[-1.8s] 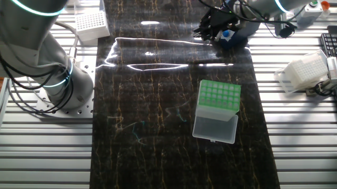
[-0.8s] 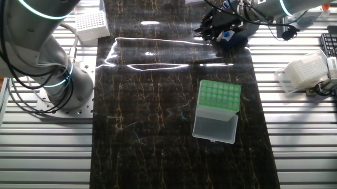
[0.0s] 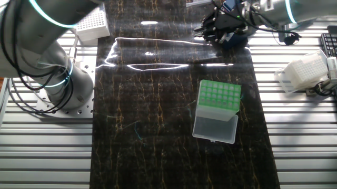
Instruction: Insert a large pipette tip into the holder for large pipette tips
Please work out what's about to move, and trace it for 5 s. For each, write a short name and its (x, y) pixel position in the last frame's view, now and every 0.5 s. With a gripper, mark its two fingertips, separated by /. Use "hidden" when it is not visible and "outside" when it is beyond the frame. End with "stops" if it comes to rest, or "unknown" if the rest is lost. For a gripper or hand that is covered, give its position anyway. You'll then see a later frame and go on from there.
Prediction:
large translucent pipette tip: (212, 33) (212, 33) (212, 33) (212, 32) (213, 31) (214, 30) (216, 35) (221, 44) (225, 51) (225, 60) (223, 66)
gripper: (195, 35)/(195, 37) (195, 35)/(195, 37) (195, 35)/(196, 37) (195, 36)/(196, 38) (196, 36)/(197, 39) (196, 37)/(197, 40) (197, 46)/(198, 48) (203, 53)/(204, 56) (207, 60)/(207, 62) stops

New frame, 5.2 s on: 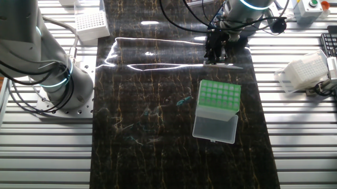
large translucent pipette tip: (223, 66) (225, 60) (225, 57) stops
gripper: (206, 60)/(208, 64) (207, 62)/(208, 66) (208, 58)/(209, 62) (210, 52)/(211, 56) (210, 50)/(210, 55) (211, 47)/(211, 51) (211, 48)/(211, 52) (211, 49)/(212, 53) (212, 50)/(212, 54) stops

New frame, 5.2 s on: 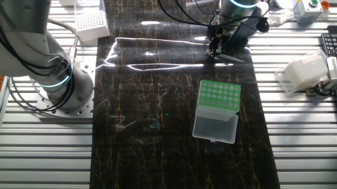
large translucent pipette tip: (225, 57) (225, 54) (223, 54) (224, 57) (225, 60) (224, 59) (220, 59) (216, 62) stops
gripper: (211, 52)/(211, 56) (208, 53)/(208, 56) (206, 54)/(206, 56) (209, 58)/(210, 60) (209, 60)/(209, 63) (205, 59)/(206, 62) (203, 59)/(203, 62) (197, 63)/(198, 66) (195, 64)/(195, 67) (194, 60)/(195, 63) (196, 63)/(197, 66)

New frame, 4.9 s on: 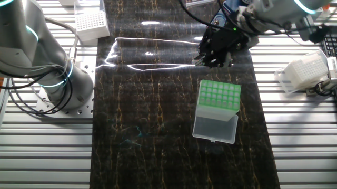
large translucent pipette tip: (214, 62) (216, 66) (214, 67) (213, 68) (214, 69) (216, 71) (216, 78) (214, 78) (213, 79) (212, 81) (213, 82)
gripper: (196, 62)/(197, 65) (199, 68)/(201, 70) (197, 70)/(198, 72) (196, 70)/(198, 73) (197, 70)/(198, 73) (197, 70)/(198, 72) (195, 76)/(195, 79) (194, 76)/(194, 80) (194, 77)/(194, 80) (195, 79)/(195, 83) (195, 81)/(195, 84)

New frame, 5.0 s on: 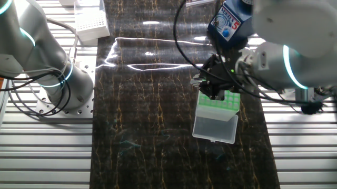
large translucent pipette tip: (213, 82) (213, 82) (212, 82) (212, 82) (213, 84) (215, 87) (218, 90) (220, 96) (223, 102) (225, 104) (226, 105)
gripper: (196, 81)/(196, 84) (196, 80)/(196, 84) (194, 79)/(194, 83) (195, 81)/(194, 84) (197, 83)/(196, 86) (200, 86)/(200, 90) (199, 87)/(199, 91) (198, 81)/(199, 98) (198, 73)/(201, 101) (186, 88)/(188, 103) (177, 102)/(177, 103)

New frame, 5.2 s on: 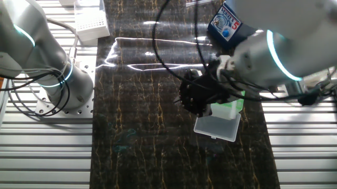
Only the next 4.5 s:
gripper: (177, 103)/(177, 103) (180, 109)/(180, 109) (184, 120)/(184, 120) (192, 131)/(192, 131) (202, 128)/(202, 128) (210, 125)/(210, 125) (223, 111)/(223, 111) (217, 113)/(217, 113) (199, 114)/(199, 114) (189, 104)/(189, 104)

